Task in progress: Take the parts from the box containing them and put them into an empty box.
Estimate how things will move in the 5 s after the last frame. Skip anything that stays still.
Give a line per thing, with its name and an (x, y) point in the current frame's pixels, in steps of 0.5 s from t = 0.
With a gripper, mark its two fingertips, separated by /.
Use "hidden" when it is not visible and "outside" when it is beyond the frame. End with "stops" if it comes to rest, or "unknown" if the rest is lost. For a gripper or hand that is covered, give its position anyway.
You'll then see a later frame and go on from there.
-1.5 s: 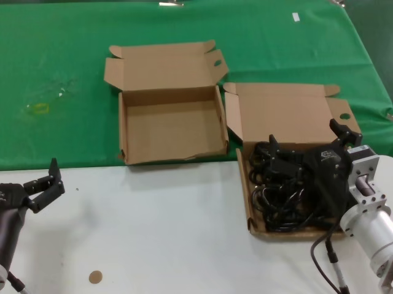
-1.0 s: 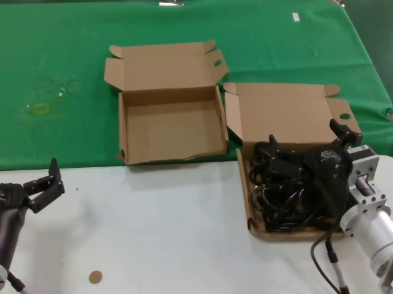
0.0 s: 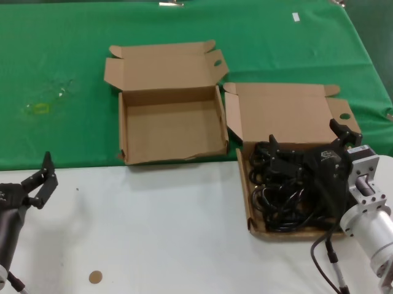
black bundled power cord: (293, 189) (293, 189) (293, 189) (293, 189) (293, 189) (293, 189) (293, 189) (293, 189) (293, 189) (293, 186) (291, 179)
robot's left gripper: outside/(49, 156) (8, 155)/(38, 153) (18, 153)/(29, 152) (21, 152)/(26, 152) stops
robot's right gripper: (274, 139)/(332, 124) (275, 139)/(333, 124) (279, 142)/(338, 126) (279, 151)/(334, 122) (286, 168)/(326, 120) (308, 193)/(321, 131) (325, 211)/(316, 148) (321, 205)/(308, 150) (313, 204)/(303, 167) (313, 197)/(307, 178) (314, 188)/(310, 177)

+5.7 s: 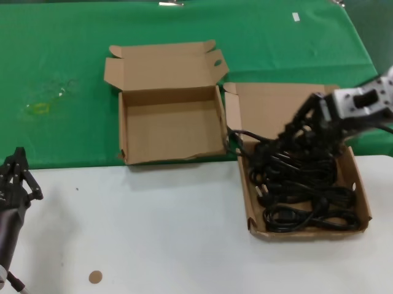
black bundled power cord: (268, 145) (208, 123) (168, 113) (159, 111) (162, 117) (164, 123) stops
robot's left gripper: (21, 152)/(26, 152) (21, 152)/(26, 152) (21, 152)/(26, 152) (21, 152)/(26, 152) (21, 152)/(26, 152) (21, 152)/(26, 152) (20, 152)/(27, 152) (11, 154)/(36, 152) outside/(45, 155) outside/(54, 159) outside/(56, 160)
robot's right gripper: (287, 147)/(283, 137) (222, 123)/(219, 112) (179, 117)/(176, 107) (180, 110)/(179, 100) (185, 110)/(182, 91) (186, 114)/(181, 80) (180, 124)/(176, 75) (165, 134)/(176, 80) (170, 135)/(199, 87) (199, 135)/(241, 98) (244, 137)/(297, 115)

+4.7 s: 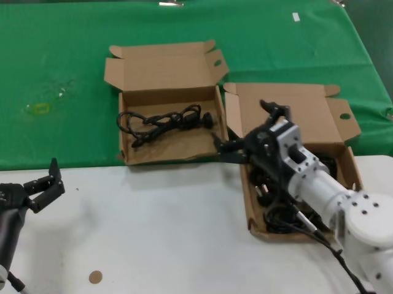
robot's right gripper: (215, 135)/(262, 104) (265, 139)/(321, 122) (274, 140)/(332, 125) stops

